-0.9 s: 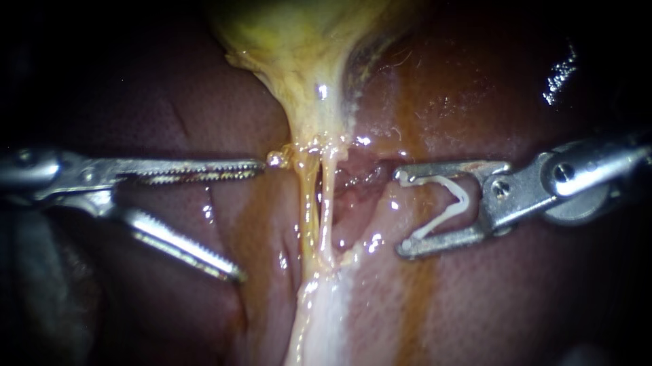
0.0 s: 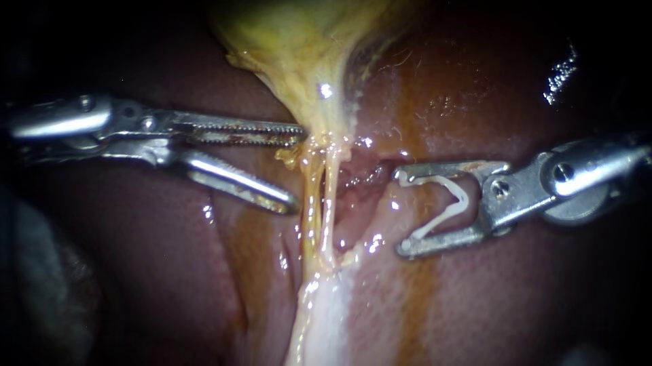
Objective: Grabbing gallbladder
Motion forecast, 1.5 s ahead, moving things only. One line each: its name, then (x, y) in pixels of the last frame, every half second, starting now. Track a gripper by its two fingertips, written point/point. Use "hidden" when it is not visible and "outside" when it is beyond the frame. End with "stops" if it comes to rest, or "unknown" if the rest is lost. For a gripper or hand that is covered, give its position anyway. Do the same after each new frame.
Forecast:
yellow-green gallbladder: (323, 46) (323, 46) (321, 44) (312, 34)
left gripper: (307, 133)/(296, 207) (307, 141)/(302, 173) (302, 136)/(301, 151) (275, 112)/(272, 128)

